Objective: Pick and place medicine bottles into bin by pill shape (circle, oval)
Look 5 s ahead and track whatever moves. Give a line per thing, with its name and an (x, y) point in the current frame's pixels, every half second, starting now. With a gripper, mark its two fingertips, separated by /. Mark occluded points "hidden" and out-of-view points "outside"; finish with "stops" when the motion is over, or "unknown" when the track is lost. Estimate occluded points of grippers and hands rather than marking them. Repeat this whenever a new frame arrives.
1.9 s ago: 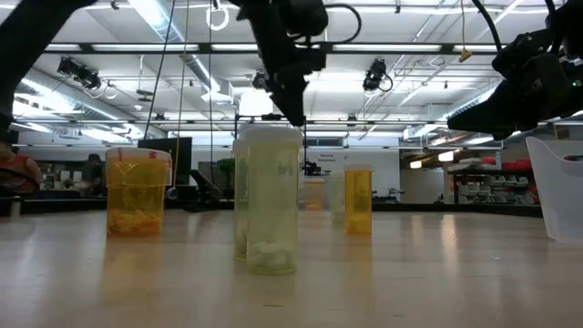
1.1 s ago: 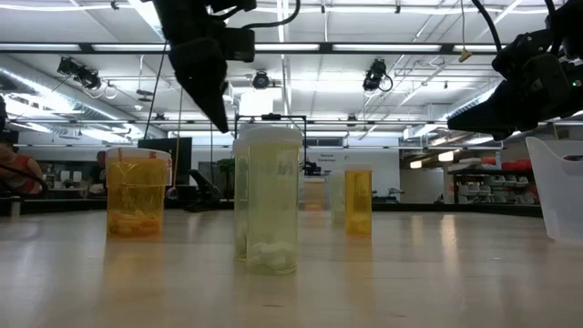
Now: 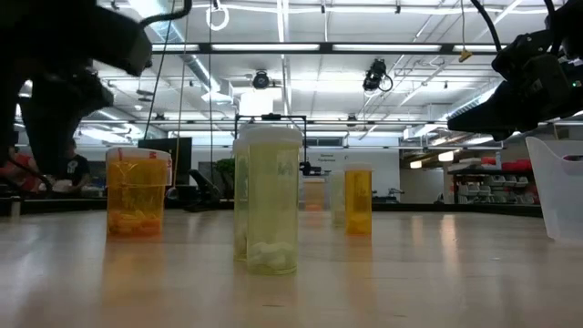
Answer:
wide orange pill bottle: (138, 191) (138, 191) (140, 191) (140, 191) (140, 191) (140, 191) (141, 191) (149, 191) (172, 185) (212, 165) (263, 136)
robot's left gripper: (46, 174)/outside (70, 217)/outside (116, 212)/(53, 225) (116, 212)/(66, 223) (110, 212)/(75, 220) (107, 213)/(70, 221) (132, 207)/(91, 215) (155, 200)/(130, 203) (170, 197)/(152, 200) (207, 180)/(197, 180) (269, 142)/(269, 138)

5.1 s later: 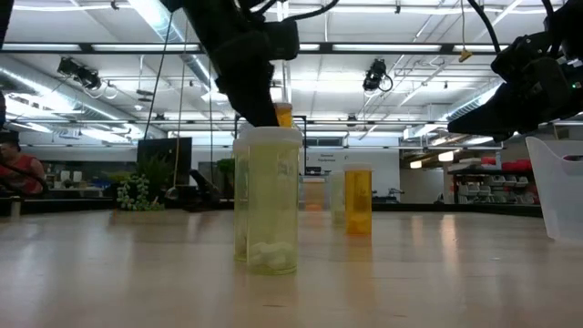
wide orange pill bottle: (274, 130) (290, 135) (291, 147) (294, 155) (296, 159) (291, 165) (290, 167) (290, 166) hidden hidden hidden
robot's left gripper: (275, 140)/(277, 137) (290, 139)/(299, 137) (302, 145)/(312, 144) (296, 158)/(307, 157) (296, 167)/(306, 167) (297, 173)/(306, 174) (296, 174)/(305, 176) (292, 169)/(300, 172) (295, 172)/(304, 173) (284, 179)/(293, 181) (283, 183)/(293, 184)

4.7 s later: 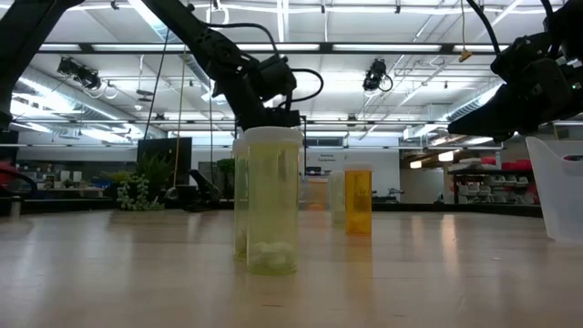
robot's left gripper: (283, 179)/(292, 181) (281, 185)/(291, 187) (279, 186)/(290, 188) (287, 168)/(296, 169) (302, 130)/(306, 131) (293, 116)/(295, 115) (263, 124)/(261, 122) (219, 145)/(216, 143) (193, 114)/(188, 107) (183, 96)/(176, 84) (178, 66)/(170, 54)

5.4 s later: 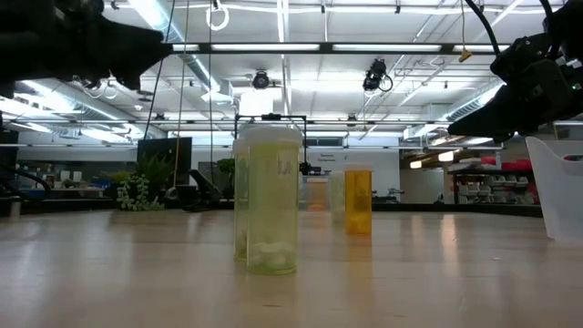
robot's left gripper: (172, 47)/(162, 35) (160, 25)/(146, 13) (159, 80)/(144, 69) stops
robot's right gripper: (447, 132)/(446, 133) (445, 132)/(444, 132) (442, 118)/(442, 120) (441, 114)/(441, 117) (423, 57)/(423, 60) (383, 94)/(384, 96) (359, 115)/(362, 121) (334, 129)/(342, 137) (319, 146)/(328, 152) (315, 150)/(325, 157) (319, 172)/(328, 174)

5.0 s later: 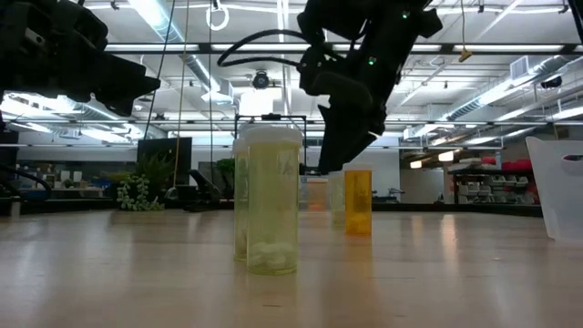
pale yellow pill bottle: (341, 199) (343, 199) (343, 199) (348, 192) (365, 154) (410, 106) (489, 77) (558, 63) hidden hidden hidden
robot's right gripper: (319, 172)/(328, 174) (327, 181)/(335, 183) (332, 183)/(338, 185) (340, 183)/(345, 184) (354, 138)/(358, 143) (397, 87)/(400, 99) (467, 45)/(466, 67) (572, 53)/(566, 71) outside outside outside

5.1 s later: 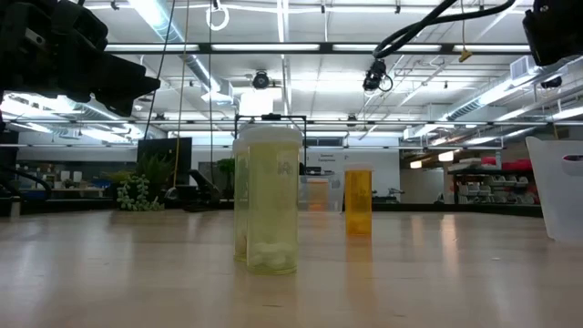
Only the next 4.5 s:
slim orange pill bottle: (358, 200) (358, 200) (358, 200) (358, 200) (358, 200) (358, 200) (358, 200) (358, 200) (368, 198) (373, 198)
robot's right gripper: outside outside (549, 97)/(553, 110) (461, 86)/(469, 106) (415, 92)/(423, 111) (366, 117)/(374, 131) (330, 132)/(336, 139) (334, 175)/(336, 173) (351, 180)/(352, 179) (366, 171)/(368, 173)

